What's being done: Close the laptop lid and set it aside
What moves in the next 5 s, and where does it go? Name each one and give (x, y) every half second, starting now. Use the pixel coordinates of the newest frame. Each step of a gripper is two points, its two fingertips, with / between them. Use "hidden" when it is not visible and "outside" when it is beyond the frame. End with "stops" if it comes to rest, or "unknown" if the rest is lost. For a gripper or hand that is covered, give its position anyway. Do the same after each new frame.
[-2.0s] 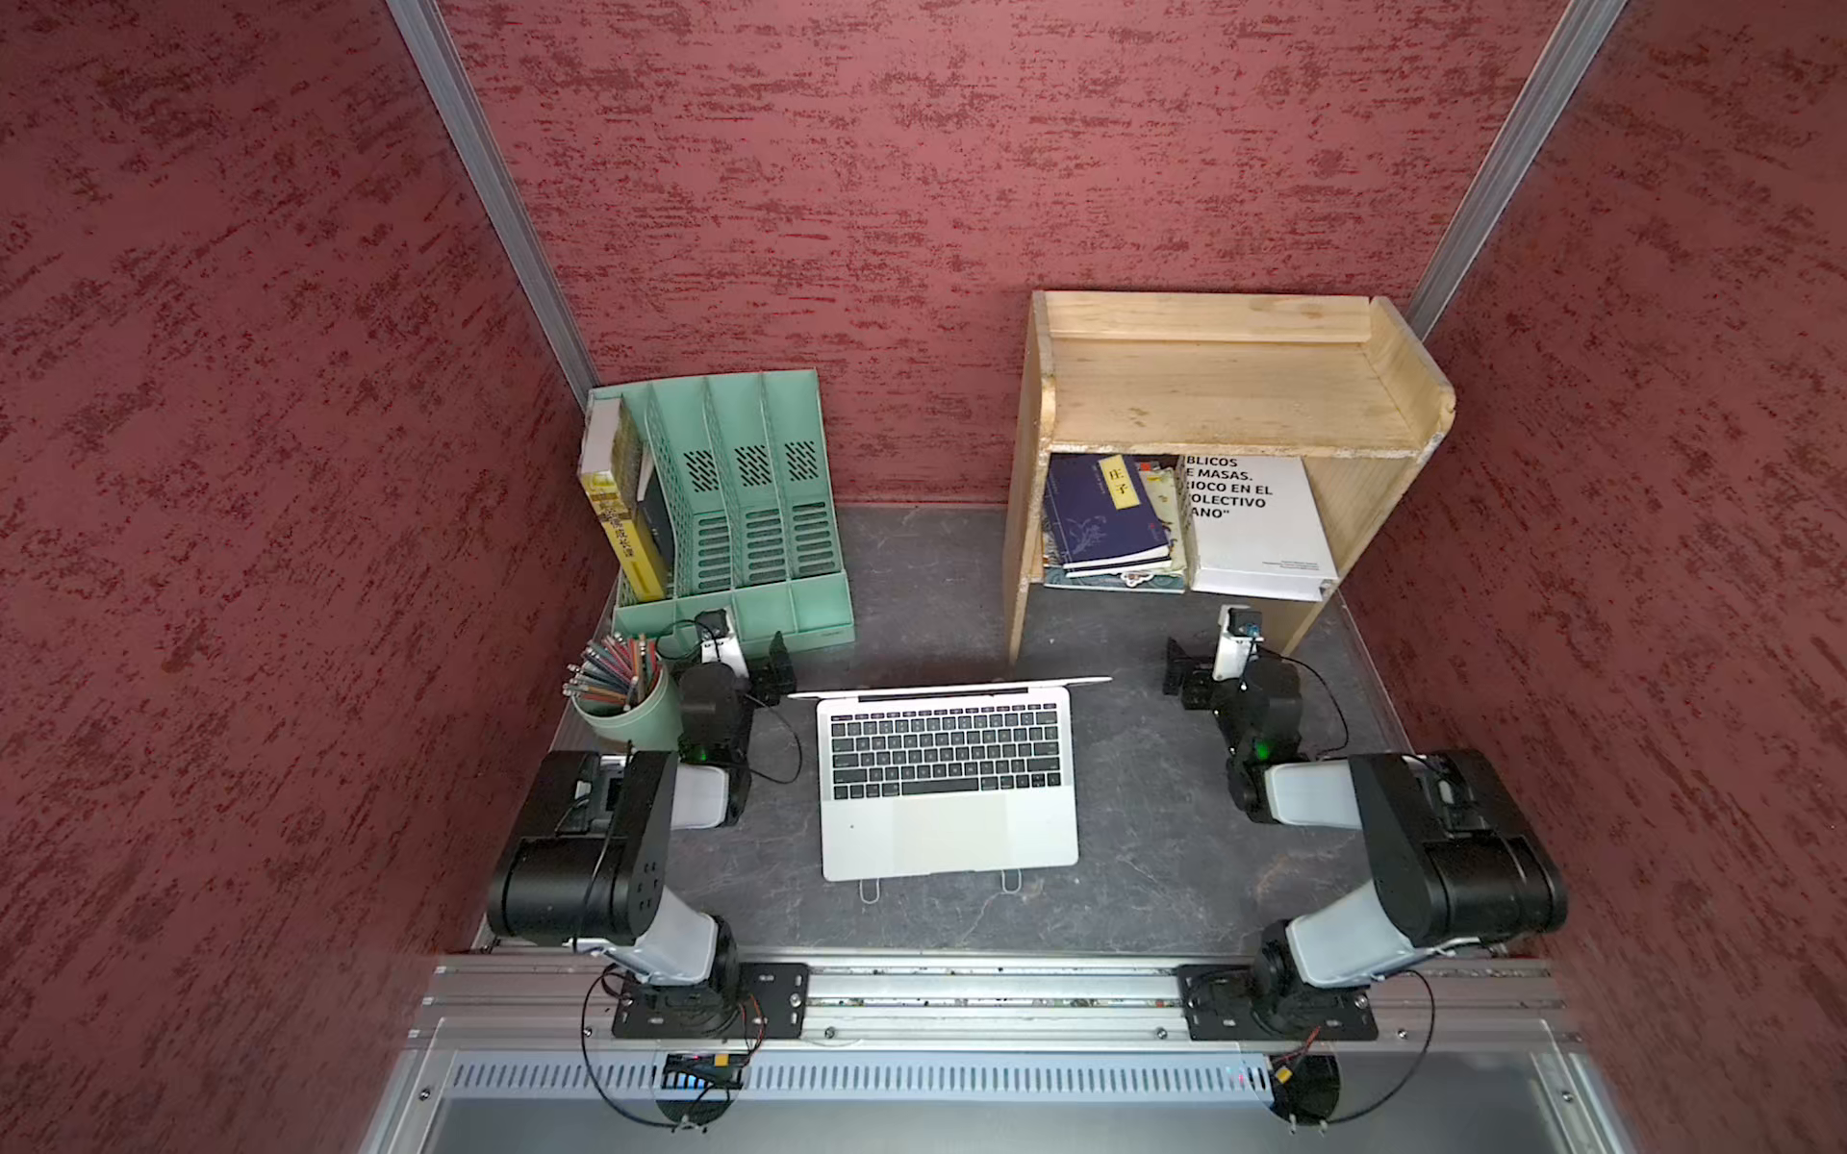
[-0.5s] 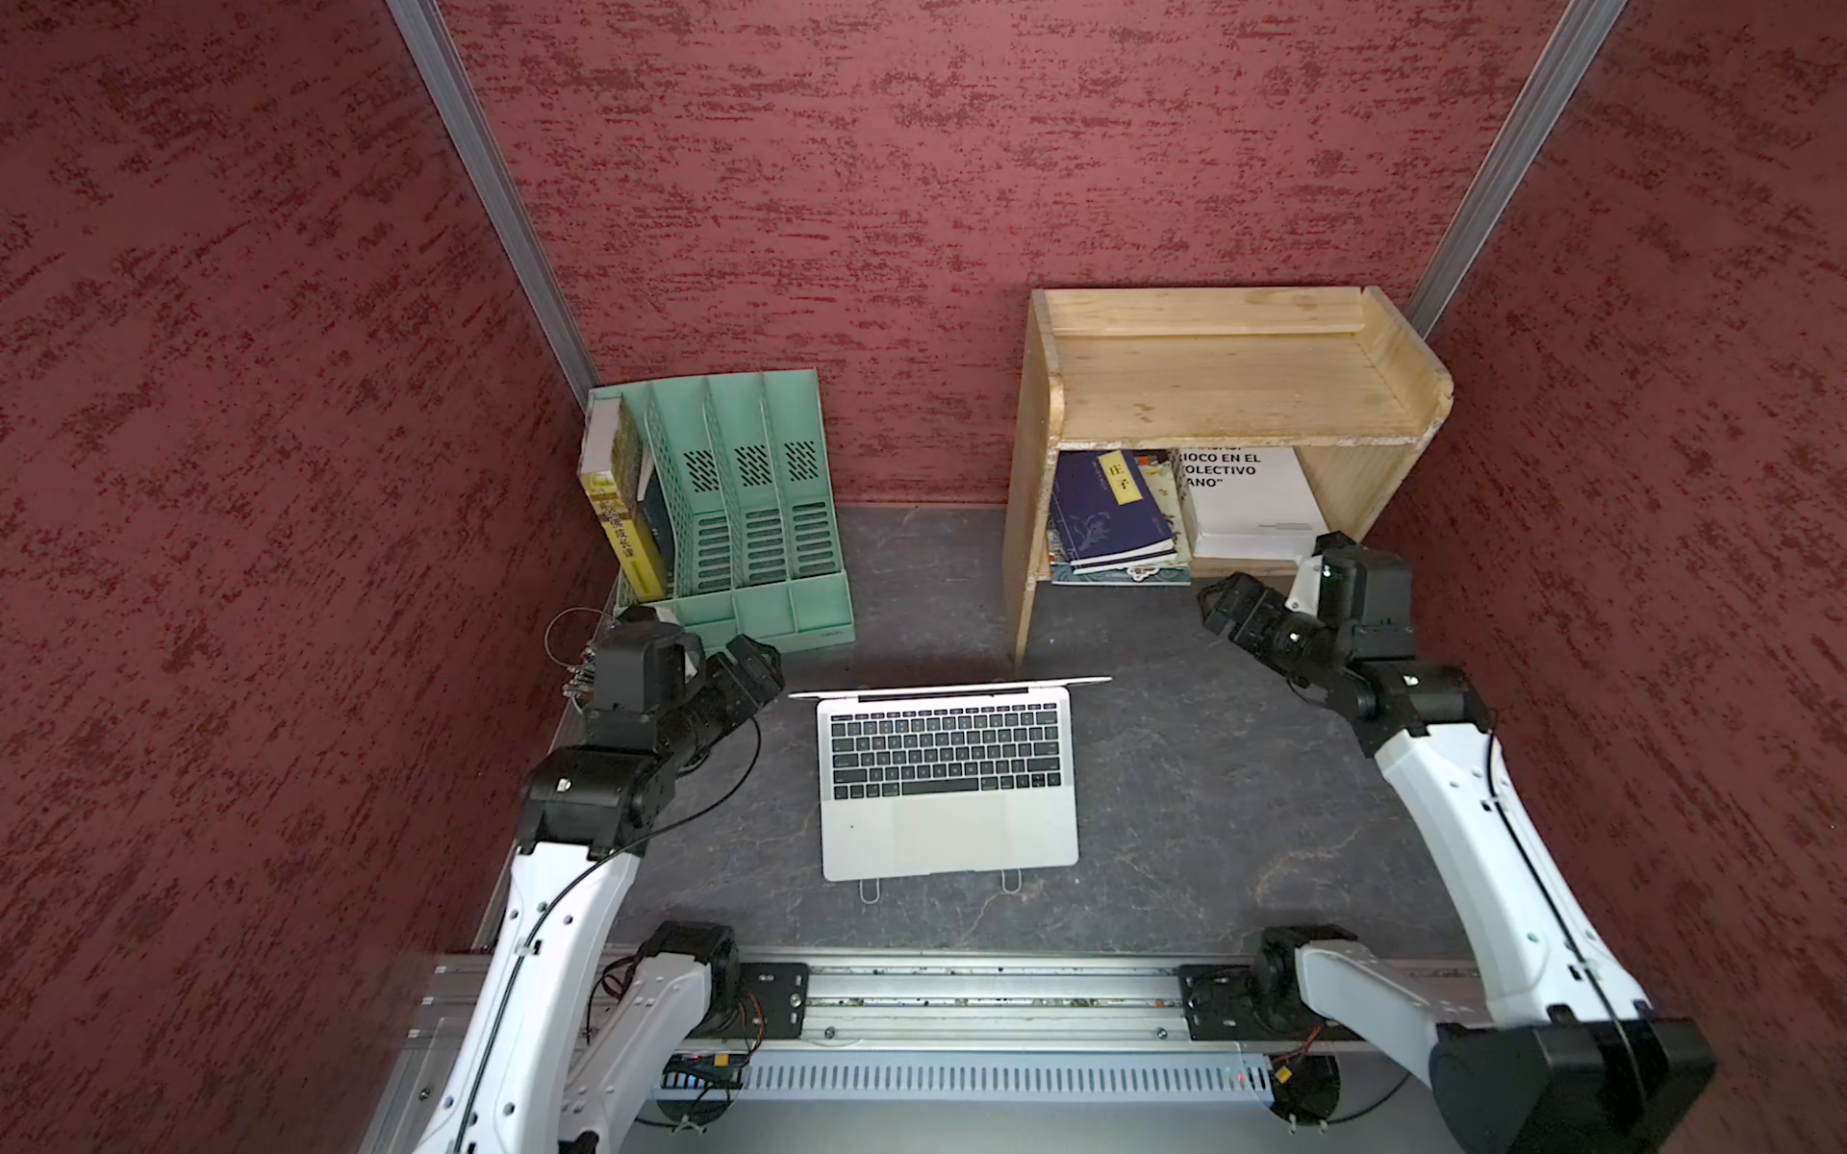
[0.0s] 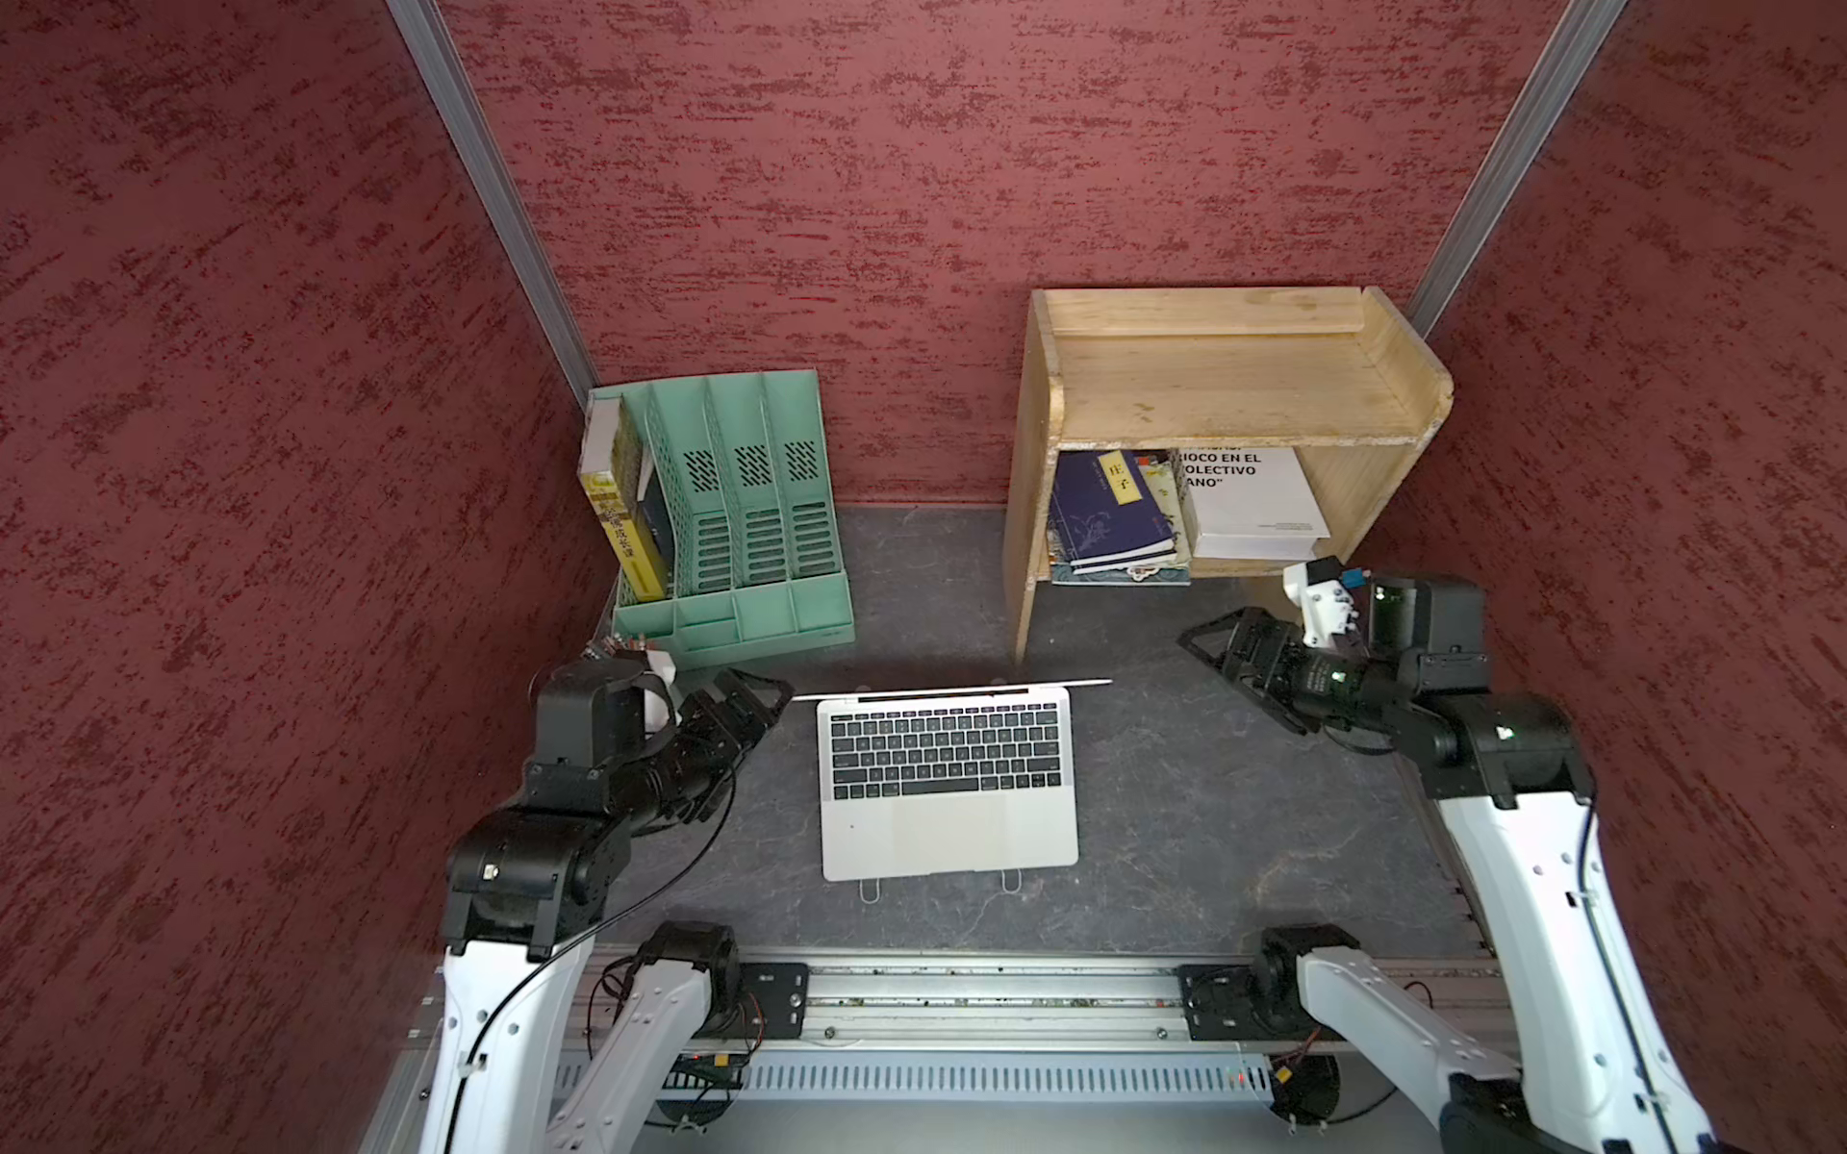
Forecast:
robot's left gripper: (747, 749)/(790, 688) (779, 747)/(809, 681) (793, 776)/(821, 717) (797, 838)/(826, 780) (795, 855)/(824, 795) (779, 857)/(814, 787) (732, 800)/(770, 736) (756, 818)/(796, 757) (803, 788)/(866, 762) (797, 789)/(856, 770) (825, 768)/(880, 762)
robot's right gripper: (1180, 638)/(1225, 677) (1120, 649)/(1154, 689) (1069, 691)/(1113, 723) (1121, 719)/(1187, 738) (1007, 791)/(1048, 794) (985, 832)/(1023, 836) (980, 856)/(1024, 861) (990, 855)/(1042, 857) (1045, 776)/(1100, 762) (1053, 774)/(1096, 771) (1039, 771)/(1064, 773)

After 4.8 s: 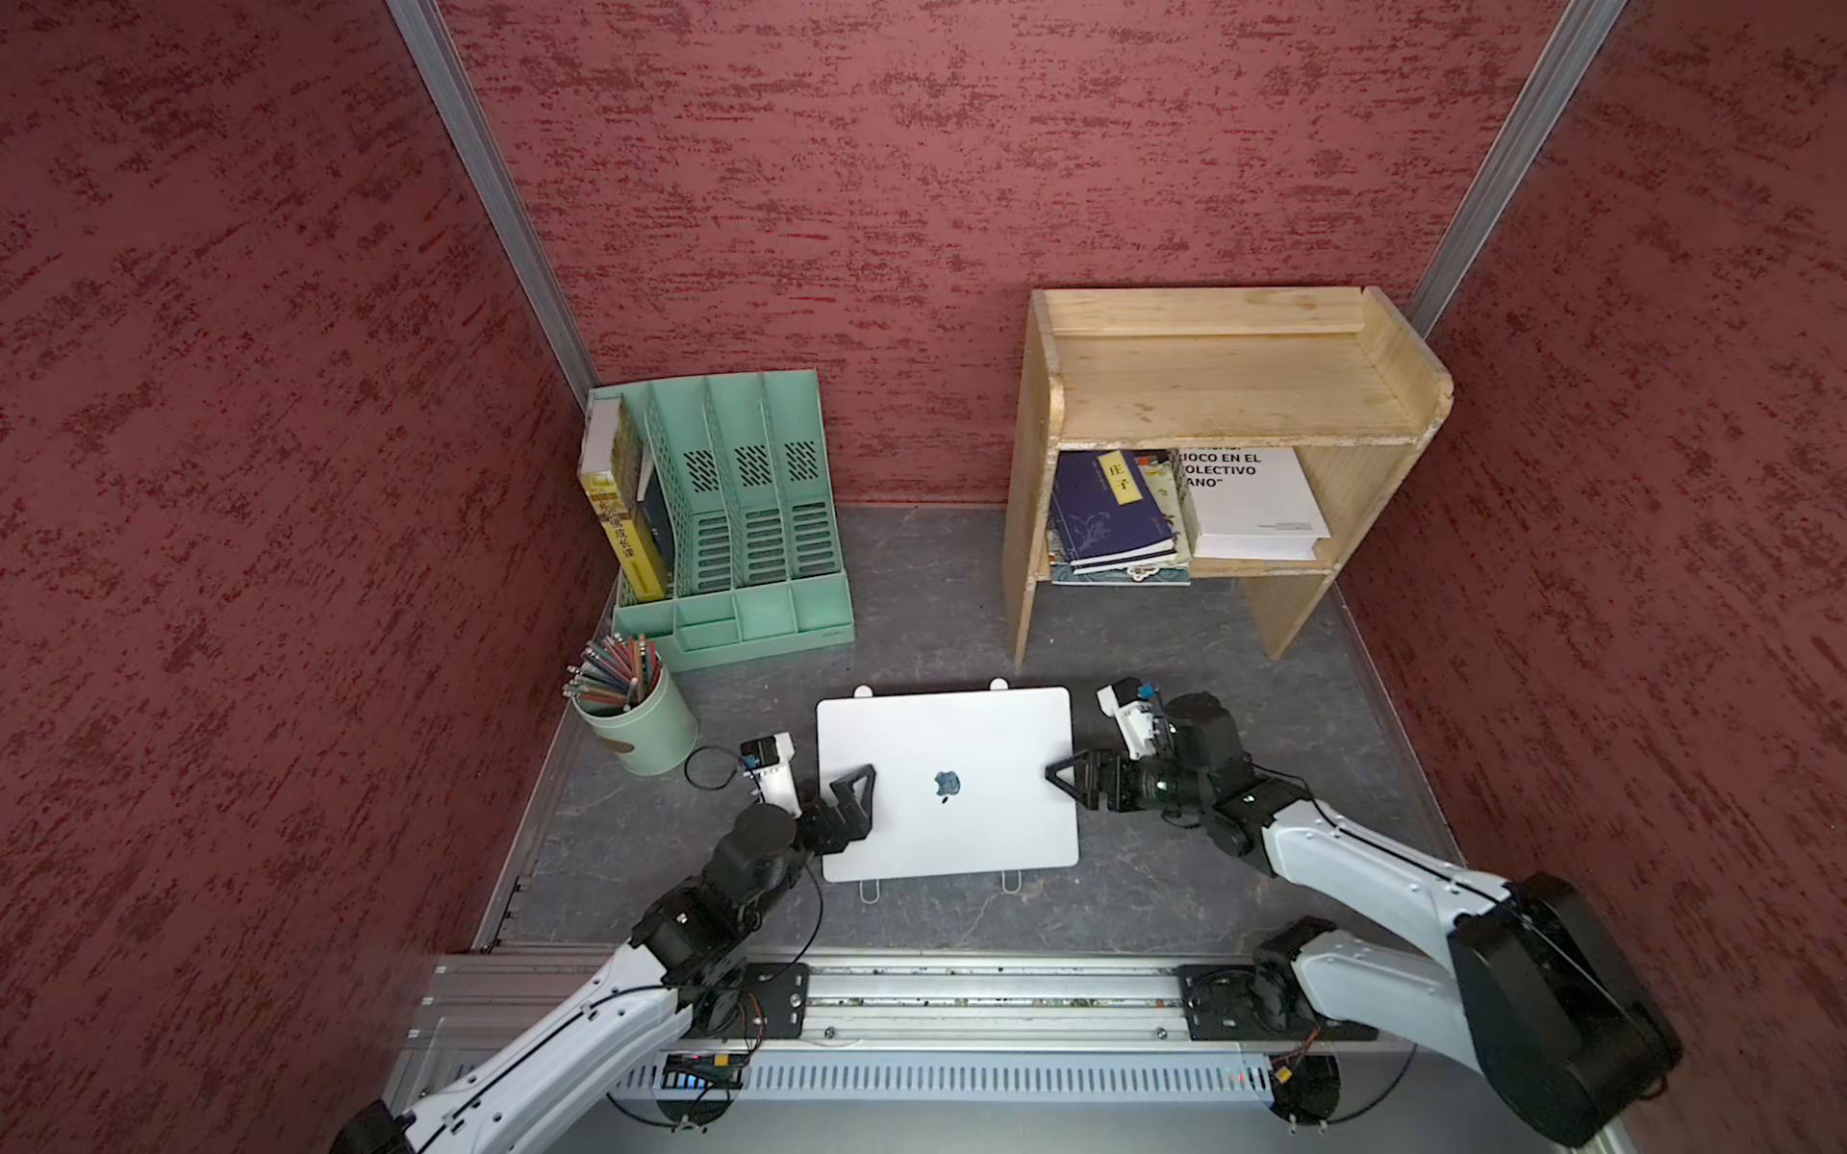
silver laptop: (947, 785) (949, 785) (946, 786) (944, 788) (944, 772) (973, 718) (1032, 610) (1129, 461) (1202, 401) (1236, 397) (1250, 391)
robot's left gripper: (816, 783)/(872, 772) (839, 773)/(889, 768) (844, 777)/(877, 773) (838, 770)/(869, 762) (822, 760)/(871, 748) (846, 718)/(873, 707) (885, 578)/(888, 574) (983, 397)/(987, 390) (1101, 338)/(1105, 330) (1120, 342)/(1124, 334) (1114, 322)/(1122, 306)
robot's right gripper: (1047, 773)/(1078, 773) (1033, 767)/(1052, 767) (1037, 768)/(1048, 769) (1037, 754)/(1039, 754) (1038, 735)/(1039, 737) (1077, 667)/(1076, 670) (1124, 586)/(1120, 593) (1242, 438)/(1234, 447) (1355, 395)/(1344, 407) (1384, 390)/(1374, 401) (1399, 392)/(1388, 402)

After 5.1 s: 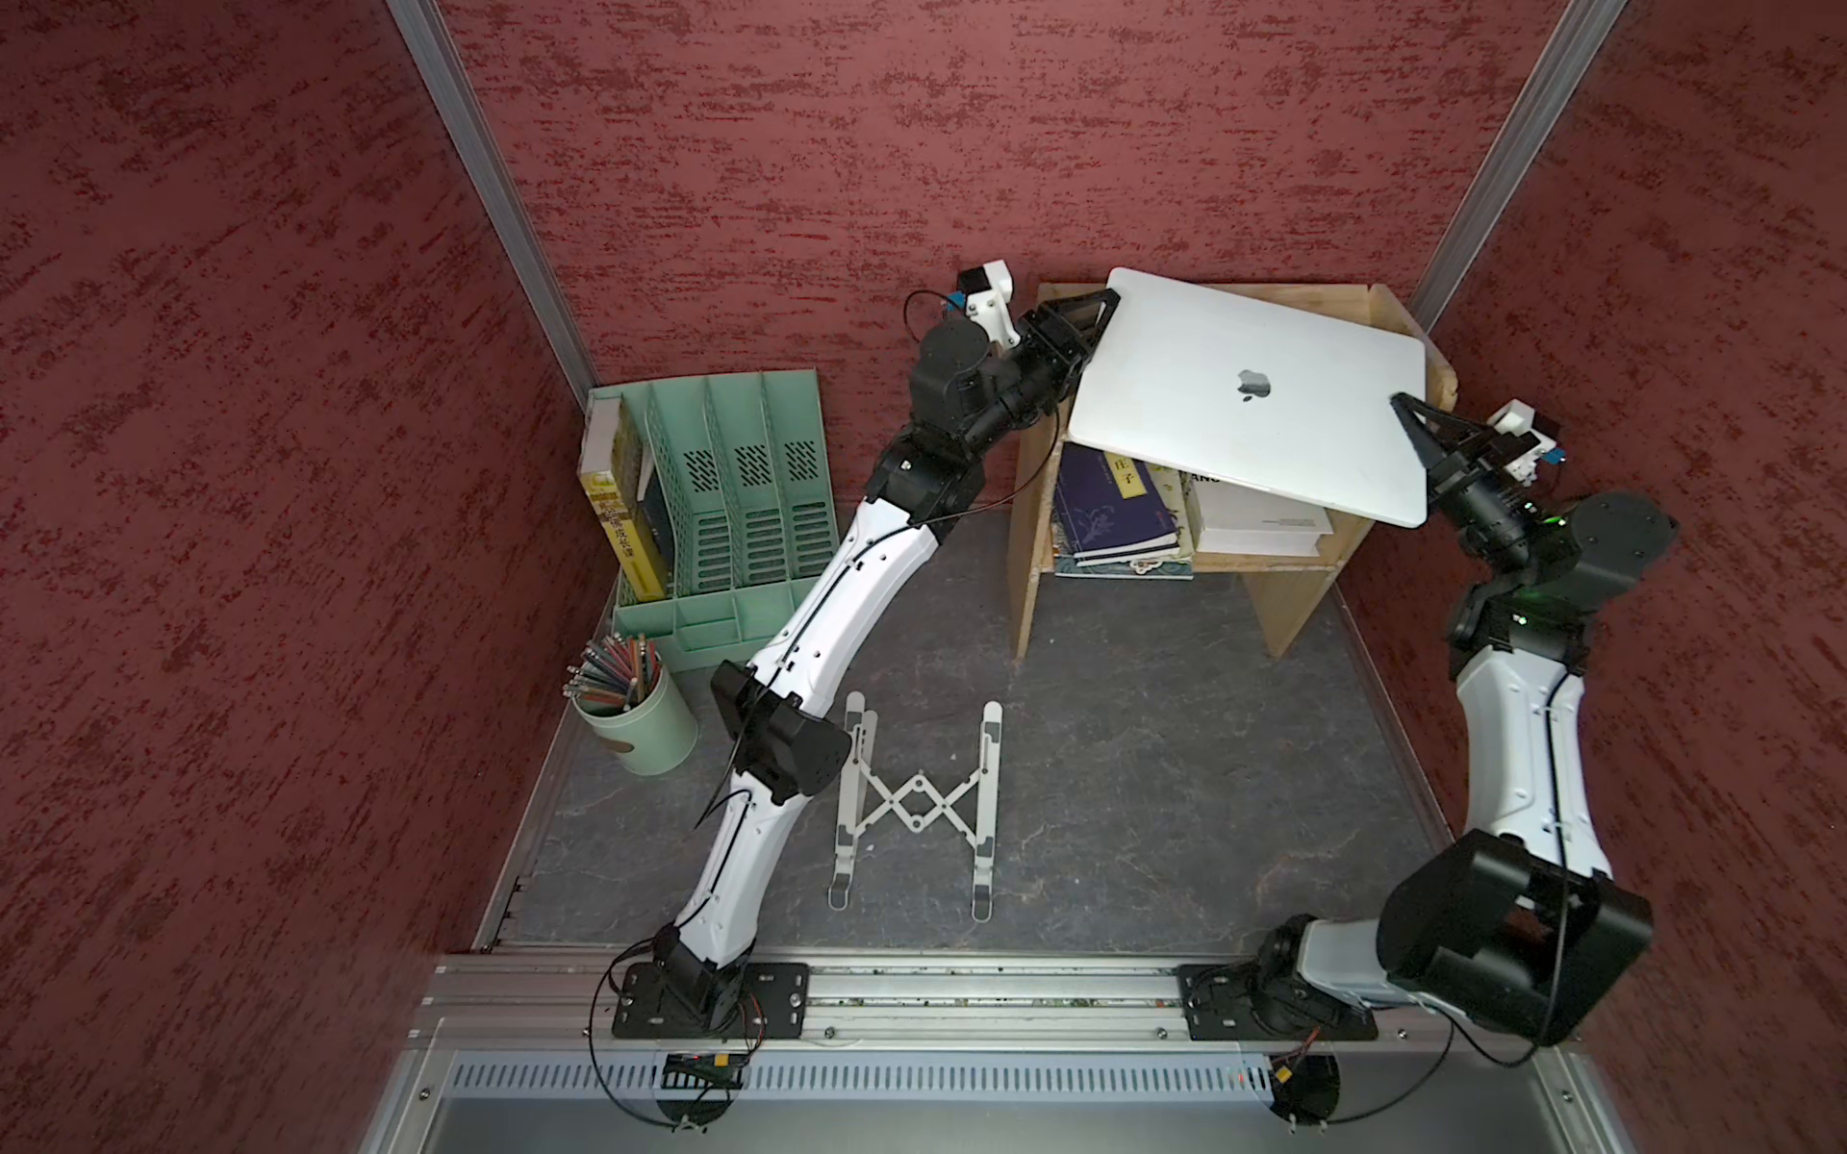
robot's left gripper: (1112, 319)/(1122, 298) (1109, 313)/(1128, 279) (1098, 341)/(1130, 308) (1108, 358)/(1156, 324) (1094, 359)/(1162, 328) (1073, 350)/(1144, 318) (1086, 337)/(1180, 330) (1215, 435)/(1301, 468) (1278, 509)/(1346, 562) (1246, 495)/(1304, 532) (1243, 472)/(1297, 497)

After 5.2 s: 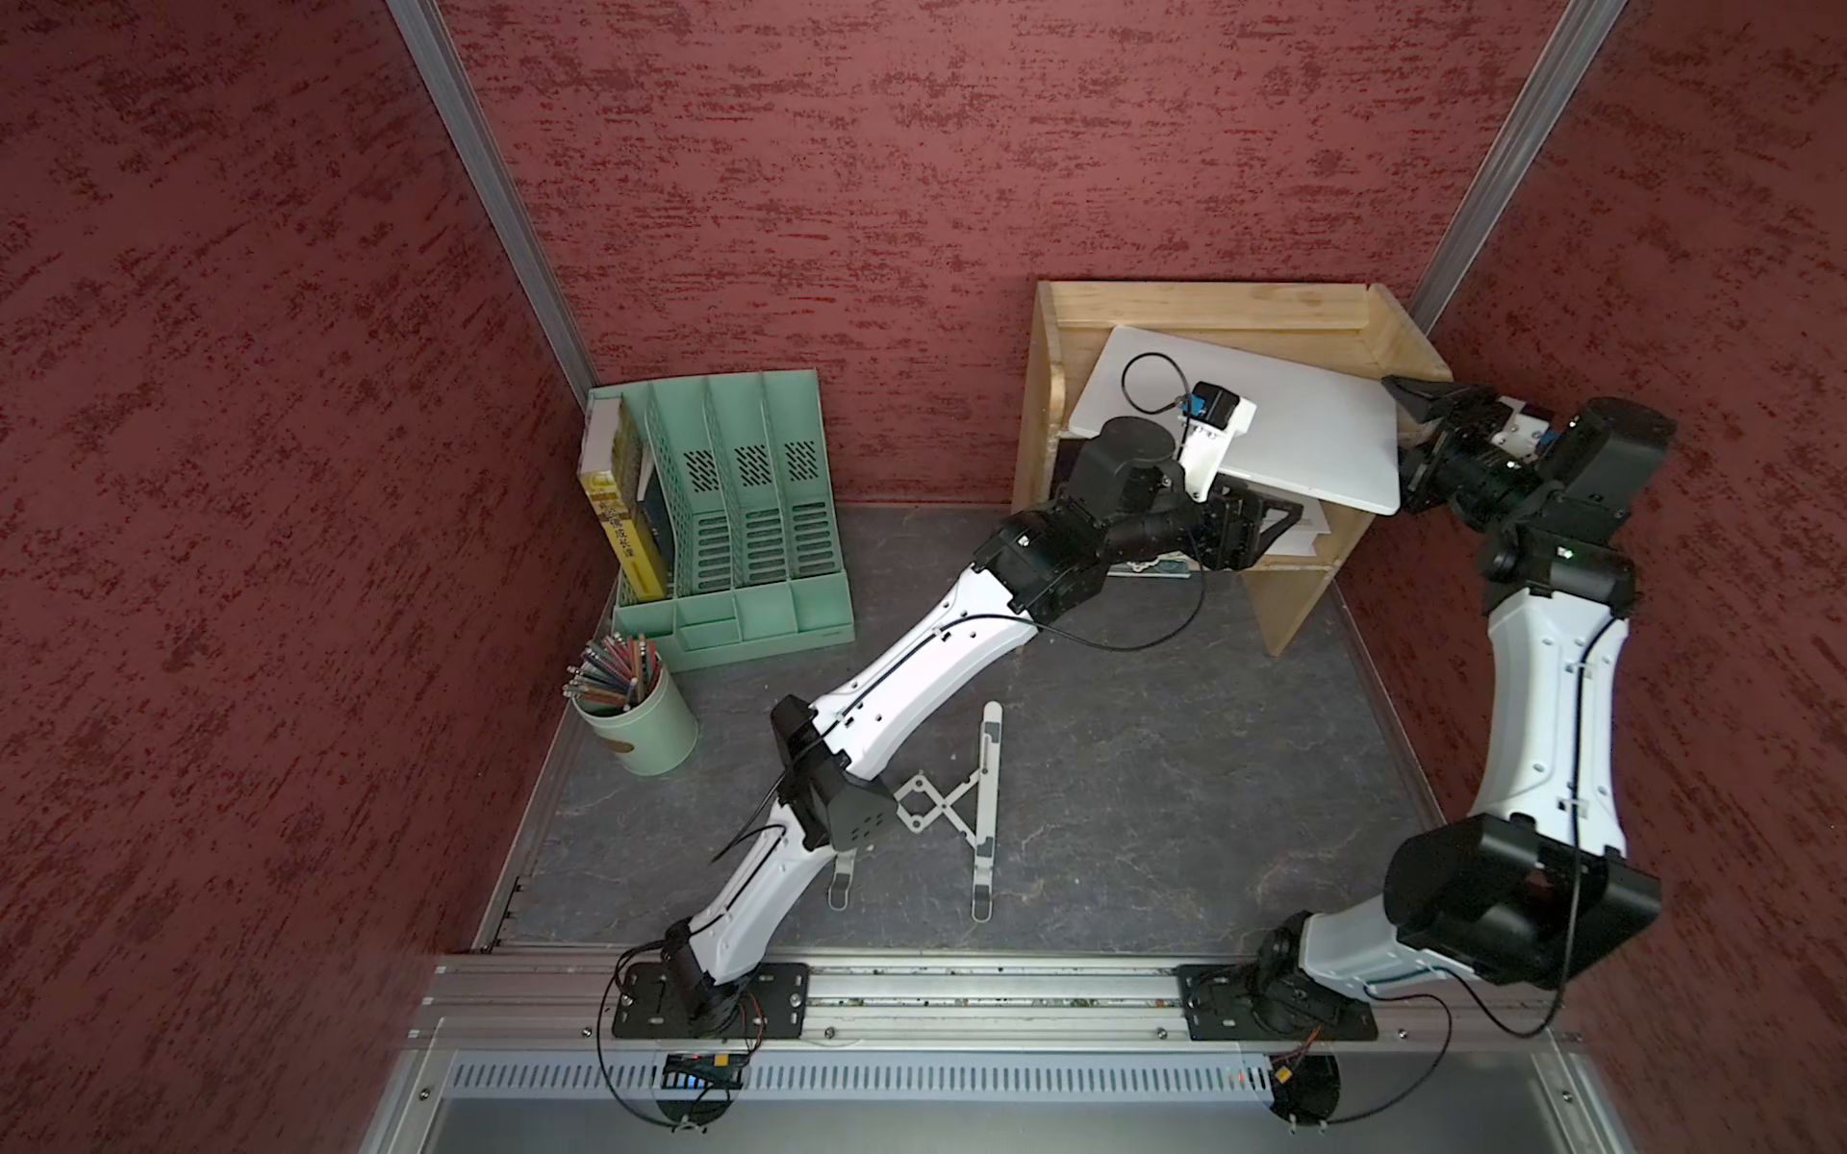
robot's left gripper: (1244, 482)/(1296, 505) (1249, 473)/(1297, 491) (1259, 460)/(1300, 471) (1249, 463)/(1287, 469) (1248, 460)/(1286, 467) (1241, 472)/(1283, 482) (1274, 524)/(1331, 552) (1103, 509)/(1197, 538) (779, 620)/(865, 620) (745, 649)/(820, 646) (704, 640)/(777, 632)
robot's right gripper: (1388, 379)/(1362, 435) (1391, 377)/(1362, 456) (1386, 401)/(1370, 480) (1384, 428)/(1380, 505) (1378, 429)/(1373, 479) (1385, 415)/(1382, 426) (1352, 412)/(1340, 478) (1364, 410)/(1362, 478) (1298, 578)/(1345, 620) (1256, 649)/(1321, 686) (1218, 645)/(1286, 664)

